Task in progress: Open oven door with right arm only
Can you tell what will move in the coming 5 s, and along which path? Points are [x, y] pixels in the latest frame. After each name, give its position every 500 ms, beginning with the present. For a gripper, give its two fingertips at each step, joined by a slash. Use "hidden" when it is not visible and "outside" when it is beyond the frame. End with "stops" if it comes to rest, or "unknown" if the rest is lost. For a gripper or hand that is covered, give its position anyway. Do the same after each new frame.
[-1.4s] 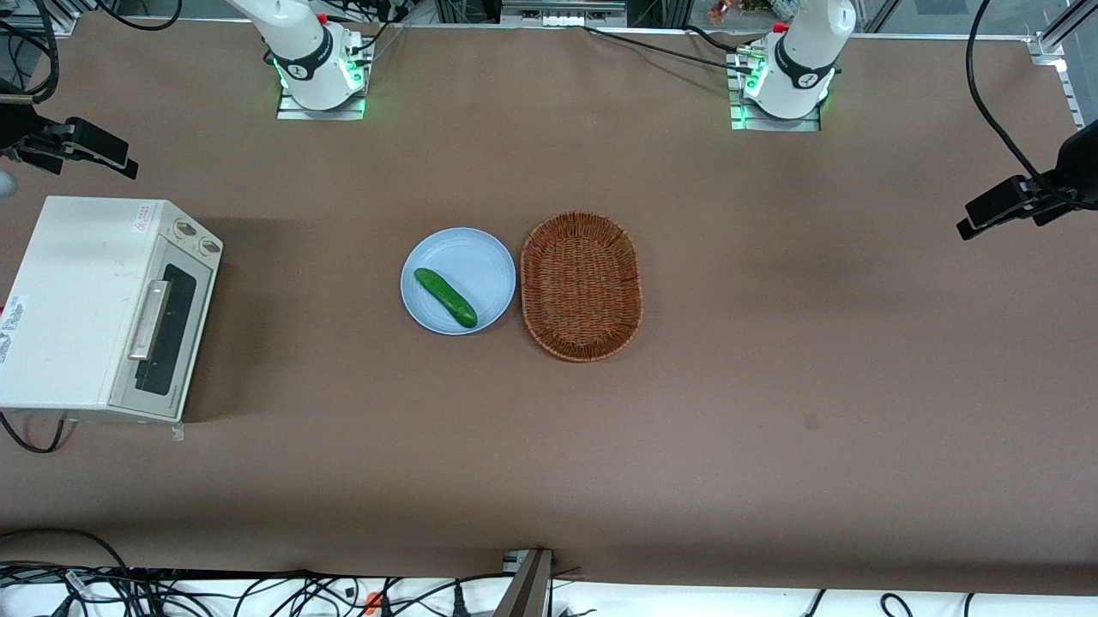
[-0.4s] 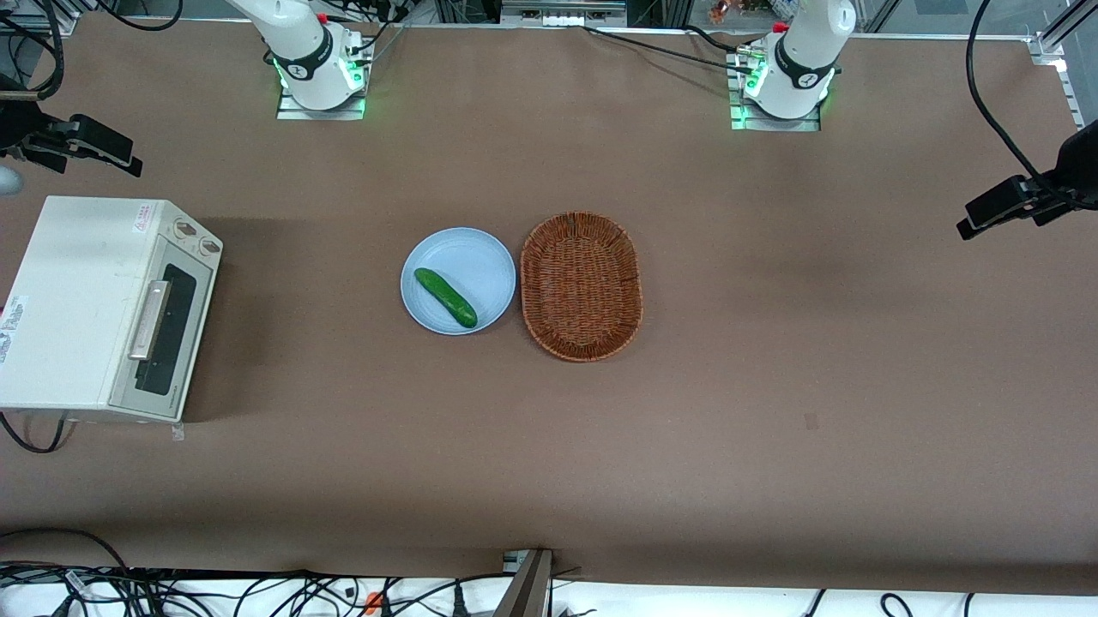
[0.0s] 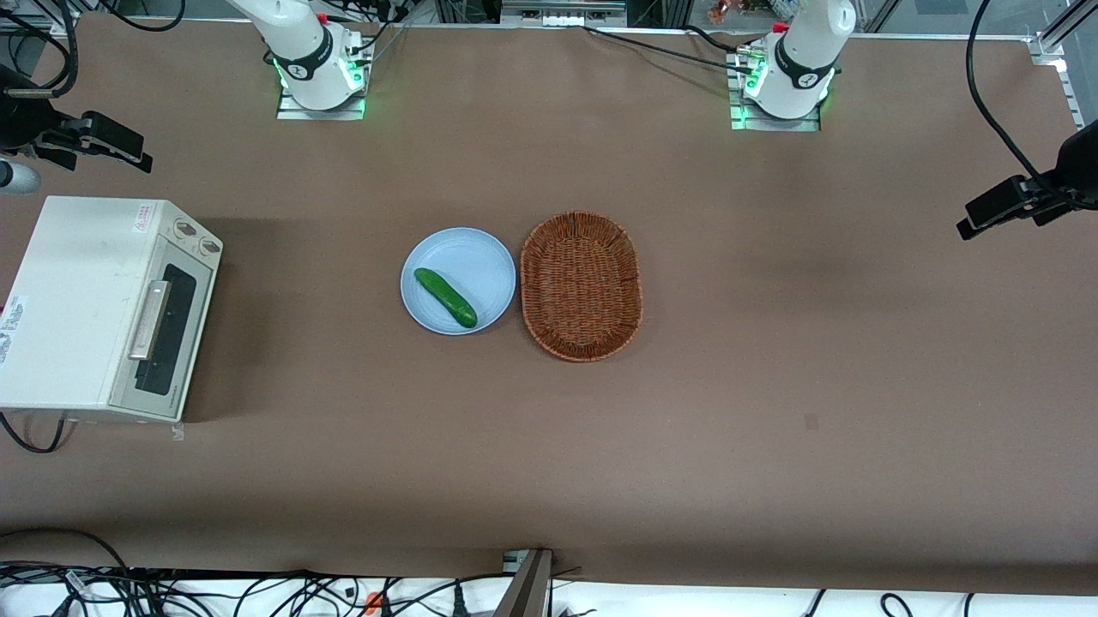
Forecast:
gripper: [80, 166]/[147, 167] [82, 164]/[149, 165] [94, 164]/[160, 165] [170, 199]/[210, 201] [207, 249]/[208, 249] [196, 294]/[196, 294] [184, 309]/[185, 309] [164, 305]/[164, 305] [145, 304]/[146, 304] [151, 309]/[151, 308] [154, 311]/[154, 311]

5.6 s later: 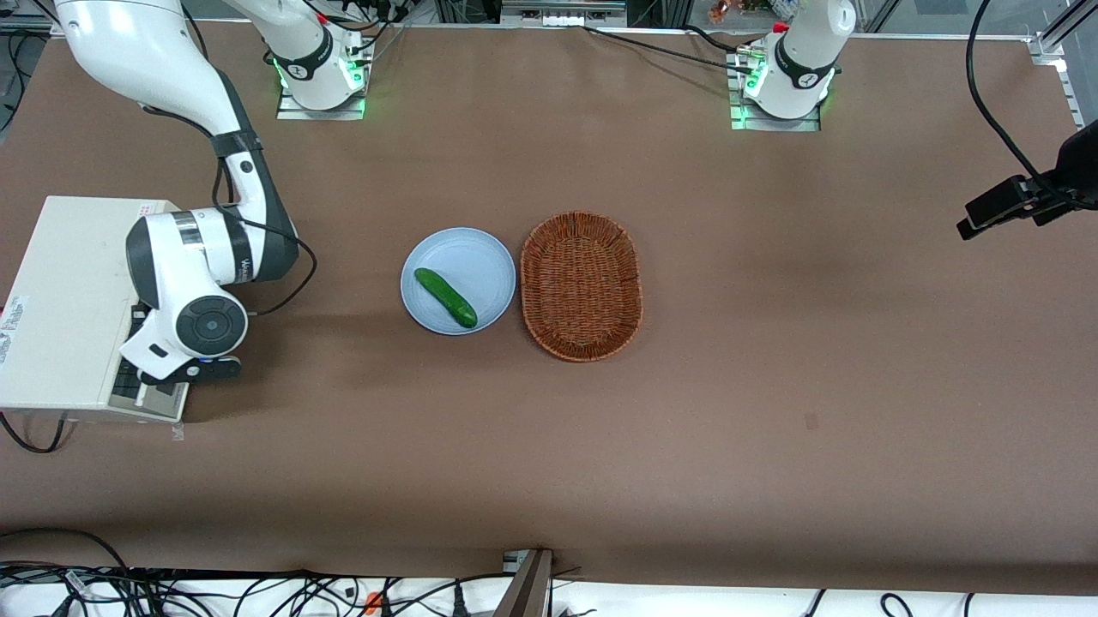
oven door with glass window: [178, 333] [199, 334] [218, 338] [233, 343] stops
gripper: [180, 314]/[181, 314] [212, 321]/[212, 321] [248, 337]/[248, 337] [279, 353]/[279, 353] [284, 358]/[284, 358] [292, 354]/[292, 355] [259, 333]/[294, 337] [185, 278]/[247, 287] [102, 208]/[168, 222] [77, 184]/[137, 200] [70, 171]/[130, 182]

